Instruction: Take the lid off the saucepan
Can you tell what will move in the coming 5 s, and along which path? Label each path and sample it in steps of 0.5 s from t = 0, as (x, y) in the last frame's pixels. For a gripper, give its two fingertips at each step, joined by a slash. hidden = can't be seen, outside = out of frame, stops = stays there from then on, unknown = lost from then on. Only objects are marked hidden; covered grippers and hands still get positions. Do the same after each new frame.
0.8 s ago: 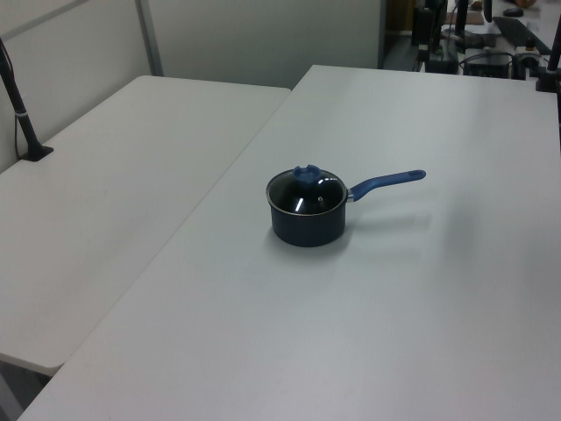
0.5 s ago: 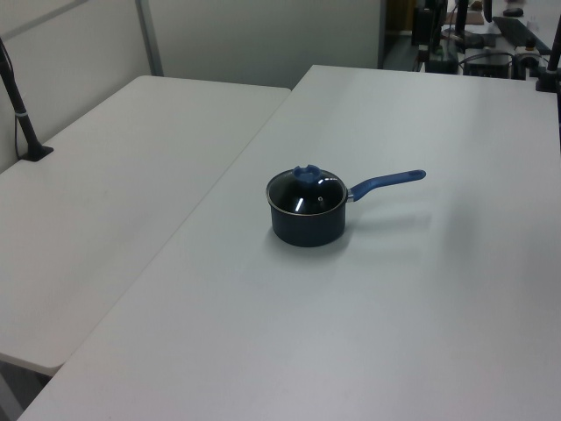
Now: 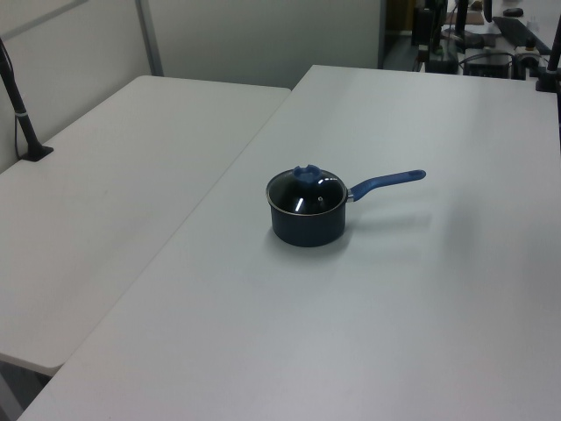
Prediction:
gripper: (434, 47)/(423, 62) (434, 47)/(423, 62) (432, 47)/(424, 63) (432, 47)/(426, 63) (432, 47)/(426, 63) (431, 49)/(425, 65) (390, 74)/(374, 89) (343, 119)/(311, 126) (317, 170)/(280, 171) (316, 178)/(279, 180) (326, 166)/(289, 169)

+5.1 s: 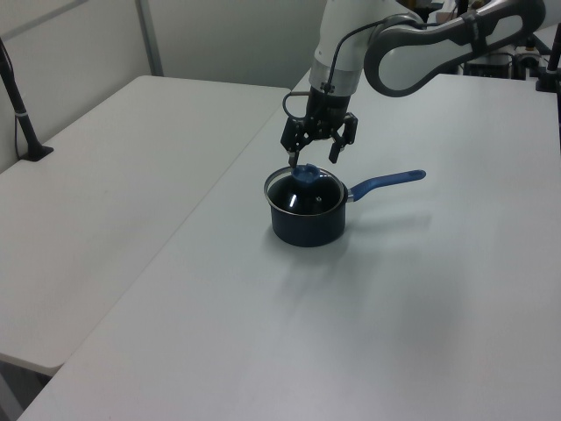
glass lid with blue knob: (304, 189) (304, 189) (306, 187) (304, 185) (301, 173) (338, 143) (387, 126) (411, 143) (430, 161) (432, 169) (429, 173)
gripper: (330, 163)/(293, 167) (336, 173)/(299, 179) (330, 174)/(296, 179) (315, 176)/(307, 177) (310, 169)/(307, 170) (341, 134)/(341, 134) (398, 105)/(398, 105) (423, 120)/(423, 120) (431, 154)/(431, 154) (435, 158)/(435, 159) (436, 132)/(431, 150)

